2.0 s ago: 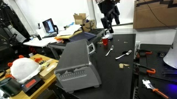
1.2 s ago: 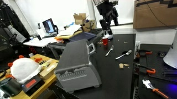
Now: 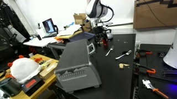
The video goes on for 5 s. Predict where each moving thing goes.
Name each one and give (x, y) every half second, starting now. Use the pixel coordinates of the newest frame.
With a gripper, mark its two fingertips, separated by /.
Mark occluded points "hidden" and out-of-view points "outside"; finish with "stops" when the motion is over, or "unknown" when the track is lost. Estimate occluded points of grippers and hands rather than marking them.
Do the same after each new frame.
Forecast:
gripper: (106, 44)/(100, 46) (105, 47)/(98, 48) (104, 48)/(99, 48) (101, 50)/(97, 49) (99, 51)/(95, 50) (99, 51)/(94, 50) (99, 50)/(94, 49) (99, 50)/(95, 49) (99, 48)/(95, 48) (96, 42)/(93, 42) (94, 42)/(91, 41)

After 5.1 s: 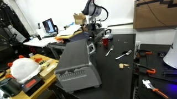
gray toaster oven: (78, 67) (78, 67) (78, 67) (78, 67) (78, 67) (78, 67) (78, 67) (78, 67) (75, 67) stops
gripper: (93, 42)/(92, 41) (95, 41)/(94, 40) (94, 42)/(94, 42) (94, 43)/(95, 44) (93, 45)/(95, 46) (93, 46)/(94, 47) (94, 46)/(94, 46) (94, 46)/(94, 46) (91, 45)/(91, 46) (90, 42)/(90, 43) (90, 40)/(90, 41)

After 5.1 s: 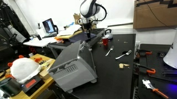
gripper: (90, 39)/(90, 41) (90, 32)/(89, 35) (89, 30)/(86, 33) (91, 30)/(87, 34) (92, 28)/(88, 31) (93, 25)/(89, 28) (95, 26)/(90, 28) (95, 27)/(91, 29) (93, 32)/(89, 35) (87, 34)/(82, 37) (82, 35)/(77, 39)

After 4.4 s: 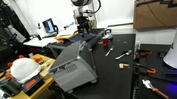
gray toaster oven: (74, 67) (74, 67) (74, 67) (74, 67) (74, 67) (74, 67) (74, 67) (75, 66) (77, 66) stops
gripper: (88, 34)/(84, 37) (83, 35)/(77, 38) (82, 35)/(76, 39) (83, 35)/(77, 39) (82, 35)/(77, 39) (83, 36)/(77, 40) (83, 37)/(78, 42) (84, 37)/(79, 42) (87, 36)/(81, 40) (89, 34)/(84, 39) (90, 35)/(84, 39)

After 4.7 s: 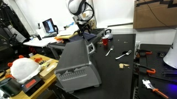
gripper: (90, 34)/(84, 38) (90, 37)/(84, 41) (90, 37)/(84, 41) (88, 33)/(81, 37) (88, 37)/(81, 40) (86, 41)/(82, 42) (81, 41)/(81, 41) (80, 42)/(80, 42) (82, 42)/(82, 42) (85, 42)/(85, 42) (88, 42)/(88, 42)

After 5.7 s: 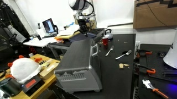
gripper: (87, 37)/(87, 37) (88, 32)/(88, 32) (91, 31)/(91, 31) (95, 31)/(94, 32) (96, 31)/(94, 33) (96, 30)/(94, 32) (97, 32)/(96, 34) (99, 35)/(98, 37) (100, 37)/(99, 38) (100, 38)/(100, 39) (100, 39)/(100, 41)

